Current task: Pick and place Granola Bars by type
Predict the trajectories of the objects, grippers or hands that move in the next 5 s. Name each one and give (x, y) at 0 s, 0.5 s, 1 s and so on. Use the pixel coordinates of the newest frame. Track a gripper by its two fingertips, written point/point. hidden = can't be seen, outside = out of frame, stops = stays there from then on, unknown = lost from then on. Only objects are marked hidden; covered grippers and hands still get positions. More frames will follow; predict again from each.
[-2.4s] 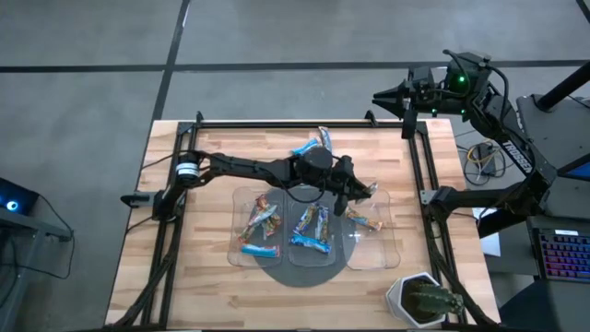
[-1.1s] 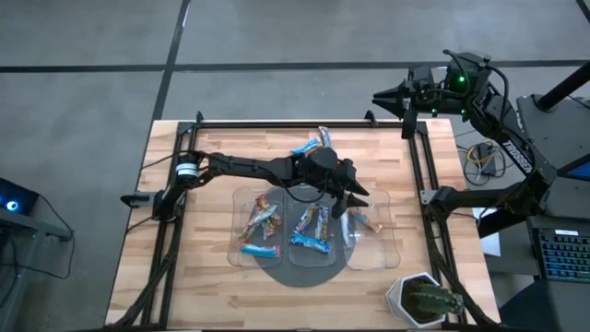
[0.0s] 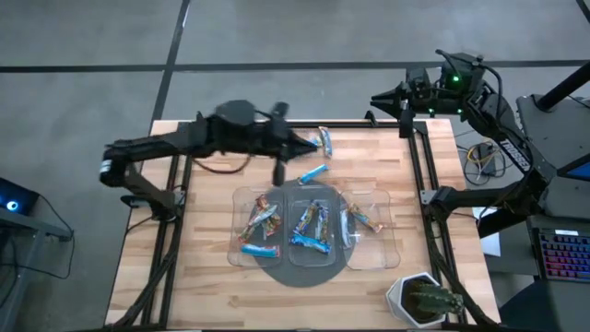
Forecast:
brown and silver granola bar: (325, 141) (325, 141) (325, 141) (325, 141) (326, 141) (327, 141) (327, 141) (324, 139) (324, 125) (330, 127) (355, 154)
robot's left gripper: (318, 149)/(318, 149) (263, 130)/(263, 130) (244, 130)/(244, 130) stops
robot's right gripper: (370, 102)/(371, 99) (336, 106)/(339, 102) (313, 102)/(322, 98) (319, 120)/(330, 117) (322, 133)/(332, 129) (321, 141)/(331, 137) (320, 143)/(329, 140) (319, 139)/(321, 138) (320, 125)/(322, 124) (326, 121)/(327, 119) (353, 150)/(353, 148)

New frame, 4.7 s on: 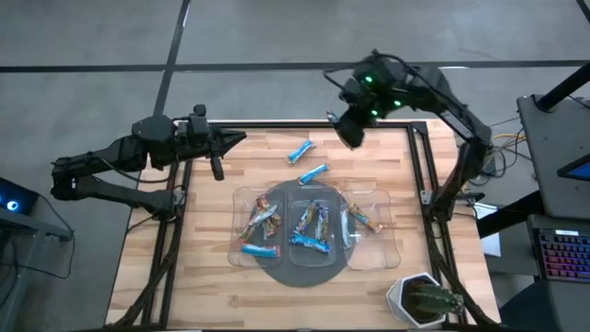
brown and silver granola bar: (340, 130) (365, 171) (367, 204) (363, 215) (361, 224) (359, 237) stops
robot's left gripper: (246, 134)/(246, 134) (246, 134)/(246, 134) (246, 134)/(246, 134) (246, 134)/(246, 134) (246, 134)/(246, 134) (246, 134)/(246, 134) (250, 135)/(250, 135) (250, 132)/(250, 132) (250, 133)/(250, 133) (238, 110)/(238, 110) (253, 97)/(254, 98)
robot's right gripper: (335, 126)/(336, 123) (358, 167)/(359, 164) (364, 199)/(364, 196) (372, 217)/(372, 214) (366, 223)/(367, 221) (366, 234)/(366, 227) (356, 232)/(356, 225) (343, 219)/(346, 208) (334, 198)/(336, 185) (335, 174)/(335, 173) (335, 174)/(335, 174)

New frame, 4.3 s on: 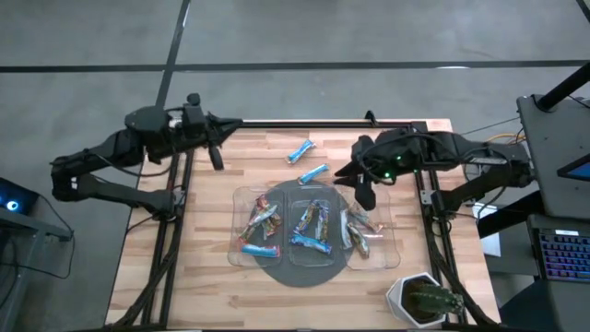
blue granola bar: (301, 151) (301, 151) (301, 151) (301, 151) (301, 151) (301, 151) (301, 151) (301, 151) (303, 151) (318, 148) (332, 145)
robot's left gripper: (244, 122)/(244, 122) (243, 103)/(243, 103) (263, 95)/(266, 102) (278, 104)/(284, 117) (292, 122)/(297, 133) (293, 138)/(298, 148) (298, 142)/(303, 151) (298, 145)/(304, 154) (298, 149)/(303, 155) (301, 152)/(302, 153) (321, 145)/(322, 146)
robot's right gripper: (334, 181)/(335, 176) (335, 174)/(335, 174) (336, 178)/(336, 178) (336, 178)/(336, 178) (337, 179)/(337, 179) (337, 179)/(337, 179) (339, 181)/(339, 181) (340, 180)/(340, 180) (340, 180)/(340, 180) (359, 170)/(359, 170) (390, 170)/(390, 170)

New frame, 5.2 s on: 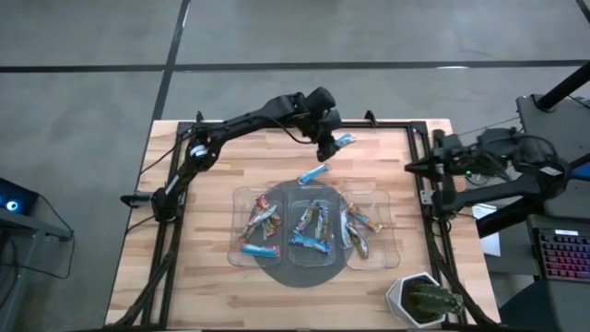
blue granola bar: (338, 144) (350, 159) (361, 175) (368, 188) (368, 196) (367, 202) (361, 208) (360, 214) (359, 222) (358, 231) (358, 236)
robot's left gripper: (336, 148)/(337, 149) (347, 168)/(347, 170) (355, 191)/(354, 192) (365, 197)/(365, 199) (370, 204)/(370, 205) (370, 206)/(370, 207) (369, 206)/(369, 211) (368, 209)/(368, 215) (366, 210)/(365, 220) (373, 203)/(372, 211) (367, 195)/(367, 195)
robot's right gripper: (403, 169)/(403, 169) (422, 169)/(422, 169) (422, 171)/(422, 171) (420, 171)/(420, 171) (419, 172)/(419, 171) (419, 172)/(419, 171) (419, 171)/(419, 171) (419, 171)/(419, 171) stops

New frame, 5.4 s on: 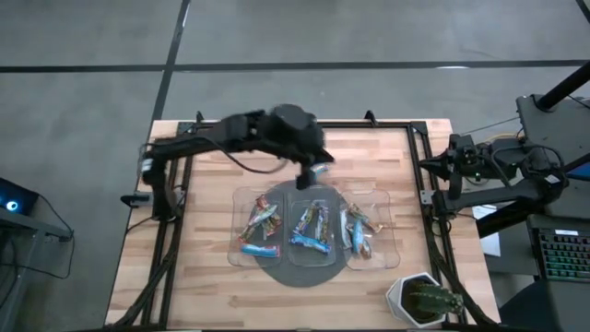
robot's left gripper: (335, 161)/(335, 161) (279, 144)/(279, 144) (239, 155)/(239, 155) (223, 152)/(223, 152) stops
robot's right gripper: (416, 164)/(416, 164) (394, 165)/(394, 165) (378, 161)/(378, 161) (369, 139)/(370, 137) (347, 132)/(355, 119) (333, 124)/(337, 108) (322, 137)/(321, 123) (320, 149)/(317, 136) (316, 162)/(312, 151) (316, 168)/(312, 158) (312, 166)/(315, 156)

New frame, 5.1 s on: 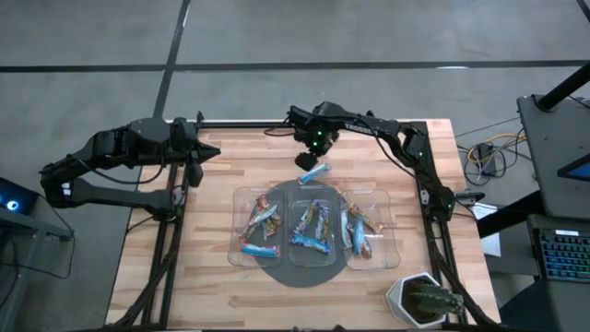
blue granola bar: (313, 173) (313, 173) (313, 173) (313, 173) (314, 173) (314, 172) (313, 156) (320, 141) (337, 166) (360, 206) (366, 223)
robot's right gripper: (310, 166)/(317, 157) (305, 167)/(317, 168) (301, 166)/(311, 173) (310, 172)/(320, 179) (311, 172)/(319, 178) (312, 172)/(315, 174) (311, 156)/(314, 158) (314, 140)/(317, 140) (331, 168)/(334, 166) (354, 204)/(356, 202) (365, 222)/(367, 219)

